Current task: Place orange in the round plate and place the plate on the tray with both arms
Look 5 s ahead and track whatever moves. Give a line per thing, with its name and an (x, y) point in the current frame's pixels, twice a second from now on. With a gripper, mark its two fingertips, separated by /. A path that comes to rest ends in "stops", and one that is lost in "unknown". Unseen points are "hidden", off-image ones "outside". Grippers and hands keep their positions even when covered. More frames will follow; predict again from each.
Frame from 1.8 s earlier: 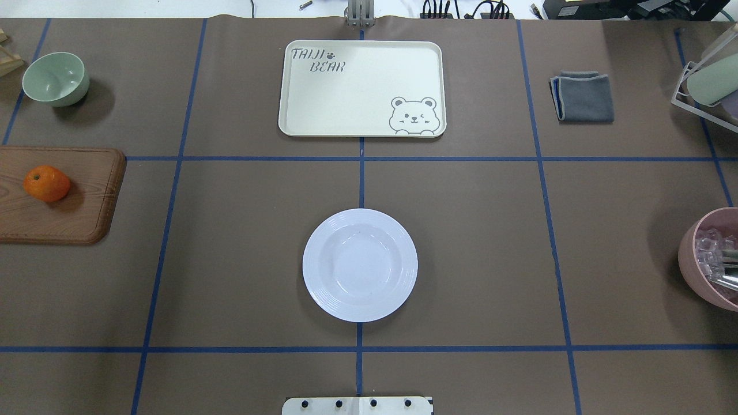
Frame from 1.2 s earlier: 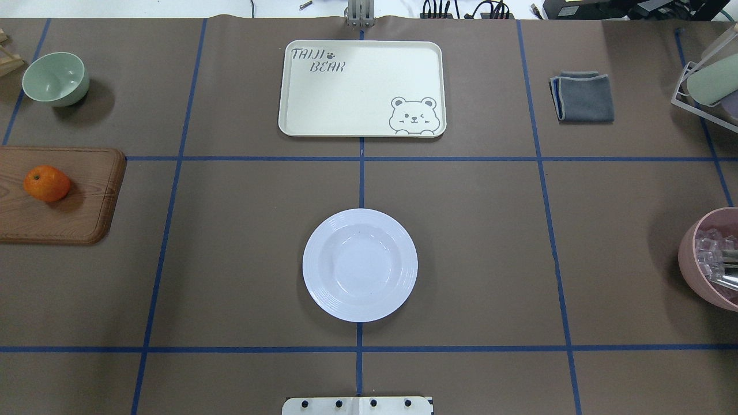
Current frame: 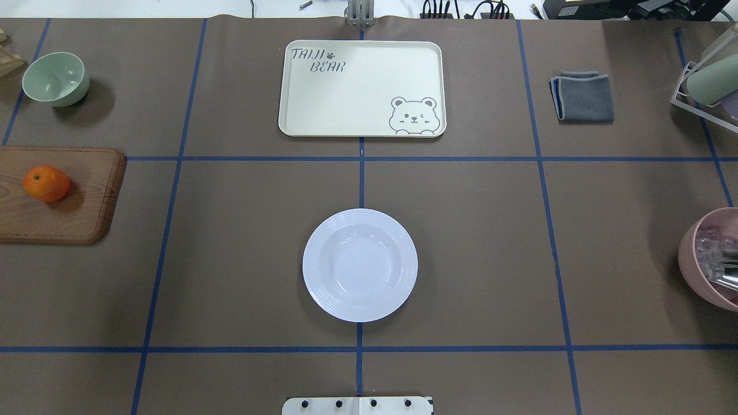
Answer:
orange: (47, 183) (47, 183) (47, 183) (47, 183) (47, 183) (47, 183) (47, 183) (55, 175) (70, 163) (163, 184) (257, 204)
robot's left gripper: outside outside outside outside/(15, 163) (4, 170)/(45, 177) (23, 171)/(63, 179) (31, 179)/(70, 187) (42, 182)/(73, 189) (60, 159)/(90, 166) (137, 138)/(171, 140) (268, 186)/(305, 182)
robot's right gripper: outside outside (732, 121)/outside (645, 155)/(695, 158) (630, 165)/(679, 167) (627, 165)/(676, 167) (625, 166)/(674, 168) (624, 167)/(673, 169) (611, 168)/(658, 168) (550, 178)/(590, 172) (493, 183)/(532, 193)

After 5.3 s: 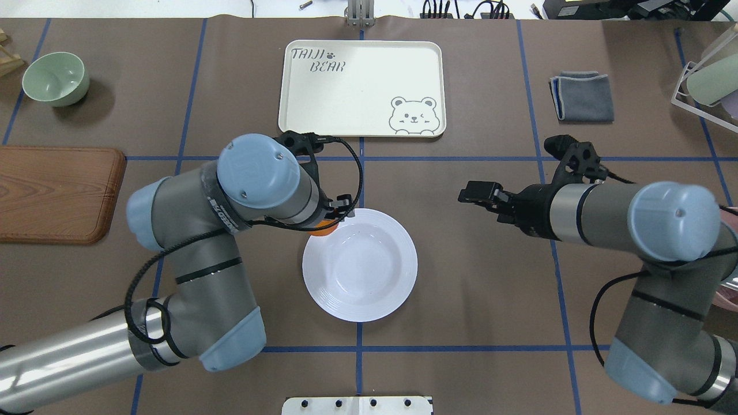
orange: (322, 218) (349, 240) hidden hidden (357, 251) stops
robot's left gripper: (304, 220)/(341, 216) (333, 247)/(369, 242) (340, 251)/(374, 247) (340, 249)/(385, 243) (277, 194)/(326, 195) (99, 88)/(146, 106) outside outside outside outside outside
robot's right gripper: (463, 196)/(499, 214) (433, 228)/(465, 249) (434, 251)/(463, 270) (435, 257)/(464, 275) (436, 266)/(464, 285) (435, 272)/(458, 298) (411, 273)/(434, 301) (398, 290)/(423, 317) (398, 293)/(422, 319) (390, 285)/(414, 312) (381, 271)/(404, 298)

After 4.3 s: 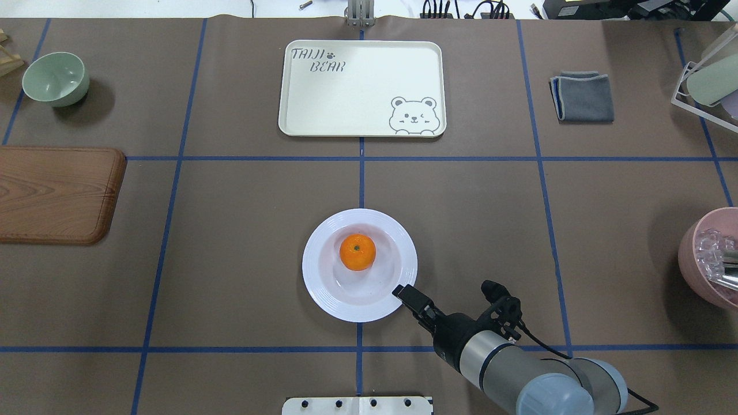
orange: (357, 251) (355, 249) (352, 247) (349, 244) (350, 237) (349, 233) (346, 230) (340, 217) (338, 195) (350, 137) (360, 77)
round white plate: (360, 265) (357, 262) (354, 260) (352, 257) (349, 253) (347, 250) (345, 246) (343, 233) (341, 211) (350, 152) (356, 89)
robot's right gripper: (396, 290)/(420, 317) (385, 279)/(409, 306) (376, 264)/(398, 291) (376, 261)/(393, 283) (377, 263)/(391, 281) (380, 268)/(385, 274) (377, 259)/(379, 263) (375, 246)/(376, 248) (374, 229)/(375, 232) (385, 174)/(385, 176) (374, 104)/(375, 107)

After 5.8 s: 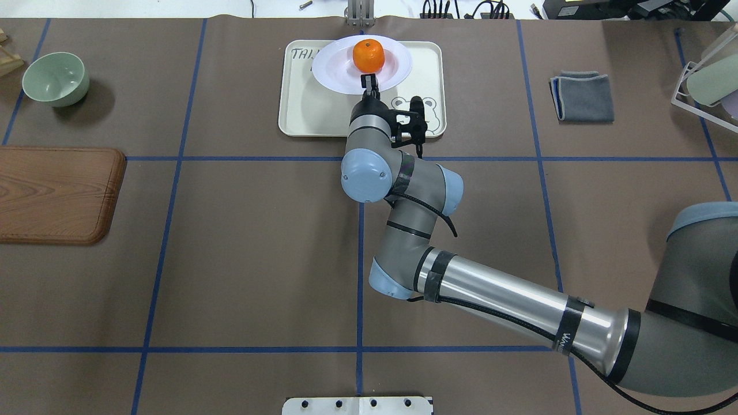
robot's right gripper: (373, 84)/(374, 87) (371, 86)/(372, 89) (365, 81)/(367, 89) (355, 82)/(364, 114) (343, 90)/(360, 126) (347, 96)/(380, 125) (444, 100)/(487, 113) (596, 95)/(647, 92) outside outside outside

